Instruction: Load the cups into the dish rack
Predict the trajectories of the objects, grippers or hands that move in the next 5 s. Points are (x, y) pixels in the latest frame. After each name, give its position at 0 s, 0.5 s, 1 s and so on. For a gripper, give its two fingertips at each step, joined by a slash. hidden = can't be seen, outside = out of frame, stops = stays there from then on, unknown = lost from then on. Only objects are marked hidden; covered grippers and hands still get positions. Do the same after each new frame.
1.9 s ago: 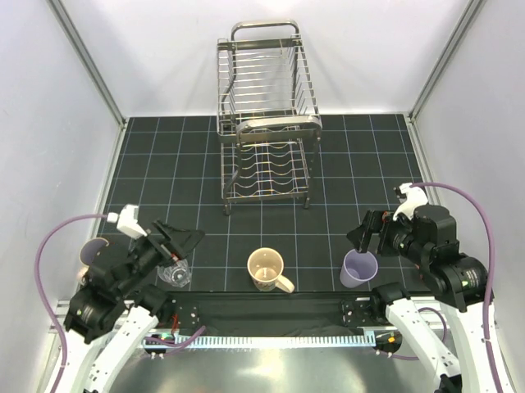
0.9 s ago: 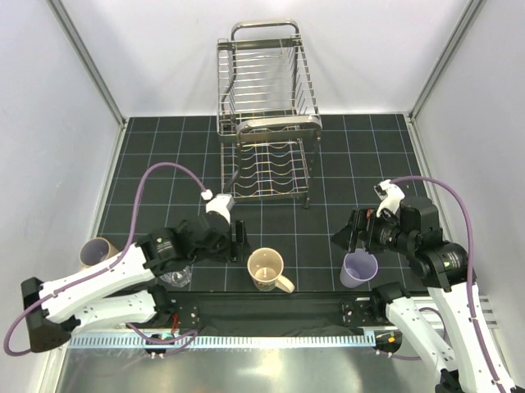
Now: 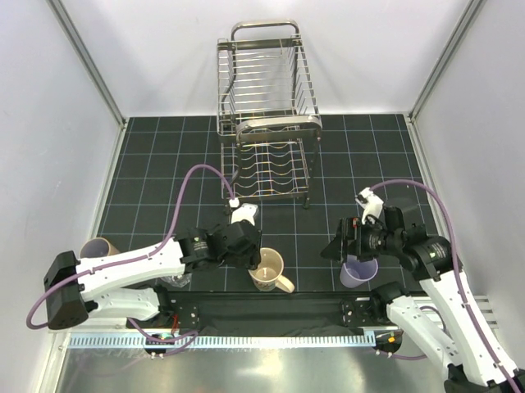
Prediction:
cream mug with colorful coral pattern: (267, 270) (266, 270) (261, 266) (261, 252) (273, 248) (282, 240) (291, 227) (293, 217) (291, 213) (291, 214) (313, 213)
robot's left gripper: (247, 256)/(260, 259) (252, 262)/(256, 263) (247, 262)/(249, 262) (244, 237)/(245, 238) (257, 232)/(258, 233) (264, 223)/(265, 224) (271, 210)/(272, 211) (270, 203)/(271, 205) (268, 199)/(269, 201) (267, 200)/(268, 203) (244, 214)/(249, 226)
robot's right gripper: (322, 254)/(343, 251) (312, 260)/(334, 254) (304, 256)/(325, 253) (284, 259)/(301, 259) (281, 253)/(292, 259) (287, 251)/(293, 257) (283, 243)/(283, 250) (286, 234)/(283, 238) (282, 234)/(280, 236) (281, 237)/(280, 238) (300, 234)/(301, 235)

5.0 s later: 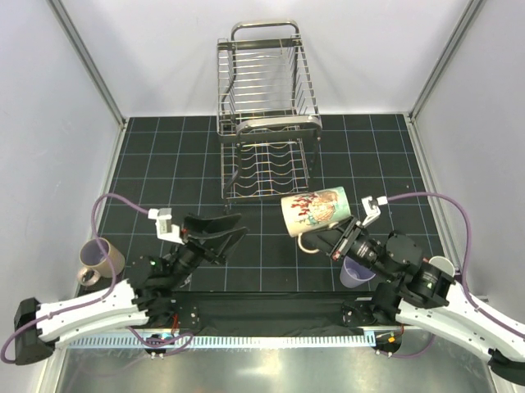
cream mug with colorful coral pattern: (315, 213) (358, 195) (358, 171) (336, 147) (312, 137) (298, 136) (294, 142) (291, 145) (287, 147) (286, 147) (284, 143)
robot's left gripper: (242, 215)/(247, 226) (226, 215)/(240, 218) (237, 227)/(256, 230) (236, 232)/(256, 236) (236, 236)/(254, 239) (234, 237)/(253, 240) stops
robot's right gripper: (302, 234)/(303, 235) (348, 217)/(352, 217) (357, 191)/(361, 192) (328, 162)/(331, 163) (307, 154)/(309, 155) (296, 155)/(299, 155) (292, 163)/(295, 163) (296, 162)/(299, 161) (292, 162)/(299, 160) (290, 159)/(300, 157) (288, 154)/(293, 153)

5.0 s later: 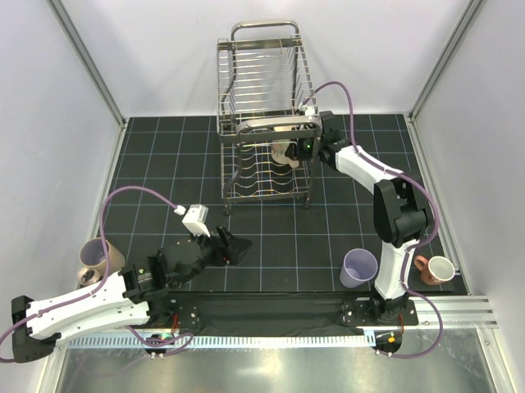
cream mug with colorful coral pattern: (284, 142) (286, 135) (287, 130) stops
robot's left gripper: (232, 240)/(250, 241) (232, 241)/(251, 242) (233, 241)/(251, 242) (232, 243)/(251, 243) (224, 246)/(245, 245) (220, 248)/(244, 247) (199, 263)/(224, 258) (180, 253)/(201, 245) (171, 255)/(194, 245) (153, 243)/(174, 228) (108, 229)/(127, 212)
robot's right gripper: (288, 154)/(292, 153) (289, 147)/(292, 147) (285, 144)/(294, 143) (293, 152)/(305, 152) (313, 164)/(327, 166) (320, 205)/(336, 209) (310, 239)/(326, 238) (305, 245)/(321, 243) (307, 240)/(322, 237) (306, 241)/(321, 237) (302, 243)/(317, 237)

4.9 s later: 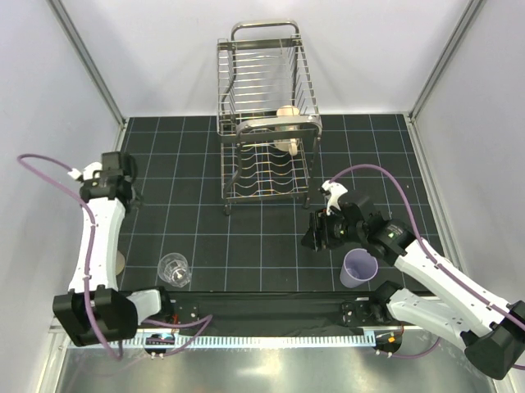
pale pink iridescent mug: (101, 258) (101, 258) (101, 258) (104, 257) (105, 239) (159, 190) (200, 171) (230, 173) (231, 175) stops
robot's left gripper: (113, 227)/(133, 210) (103, 241)/(120, 225) (103, 249)/(117, 235) (108, 247)/(110, 245) (109, 227)/(109, 227) (154, 172)/(154, 172) (188, 161)/(188, 161) (209, 162)/(209, 162) (206, 166)/(206, 166) stops
robot's right gripper: (303, 242)/(318, 237) (299, 243)/(313, 237) (299, 243)/(313, 237) (299, 243)/(313, 237) (299, 238)/(313, 232) (294, 236)/(306, 228) (259, 252)/(266, 236) (234, 228)/(241, 205) (239, 207)/(246, 181) (227, 196)/(228, 189) (227, 195)/(229, 187)

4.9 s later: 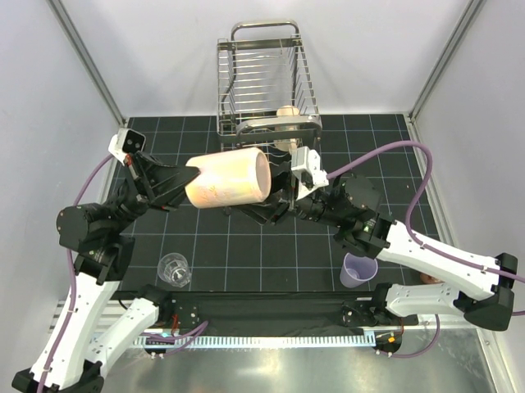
pale pink iridescent mug: (228, 179) (240, 175) (293, 170) (349, 180) (339, 159) (322, 152) (306, 150) (295, 155) (291, 157) stops
robot's left gripper: (202, 167)/(202, 167) (212, 175)/(195, 167) (211, 196)/(216, 185) (194, 208)/(211, 196) (187, 213)/(205, 203) (184, 214)/(203, 204) (187, 225)/(208, 212) (178, 227)/(198, 210) (177, 229)/(196, 210) (174, 232)/(193, 212) (171, 243)/(190, 222)
robot's right gripper: (226, 198)/(229, 187) (229, 191)/(231, 185) (293, 189)/(297, 185) (353, 201)/(357, 201) (334, 175)/(338, 176) (318, 160)/(321, 160) (306, 162)/(308, 162) (299, 170)/(302, 170) (297, 170)/(300, 169) (293, 163)/(300, 162) (303, 160)/(316, 159)

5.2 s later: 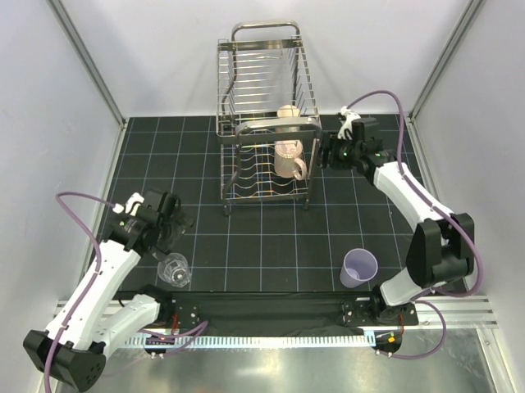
small salmon-orange mug: (436, 270) (436, 270) (436, 270) (436, 270) (436, 270) (436, 270) (436, 270) (436, 270) (426, 258) (387, 195) (342, 170)
robot's left gripper: (171, 248)/(189, 226) (173, 259)/(190, 237) (181, 231)/(202, 216) (200, 223)/(220, 213) (208, 221)/(227, 212) (212, 218)/(230, 210) (213, 218)/(231, 210) (214, 219)/(232, 211) (214, 219)/(231, 211) (221, 216)/(235, 206) (234, 199)/(239, 186)
robot's right gripper: (314, 162)/(328, 162) (332, 190)/(348, 192) (322, 225)/(339, 225) (369, 209)/(386, 216) (419, 224)/(429, 237) (432, 236)/(441, 250) (433, 251)/(440, 264) (432, 257)/(435, 263) (427, 251)/(427, 251) (387, 189)/(387, 189) (344, 169)/(344, 169)

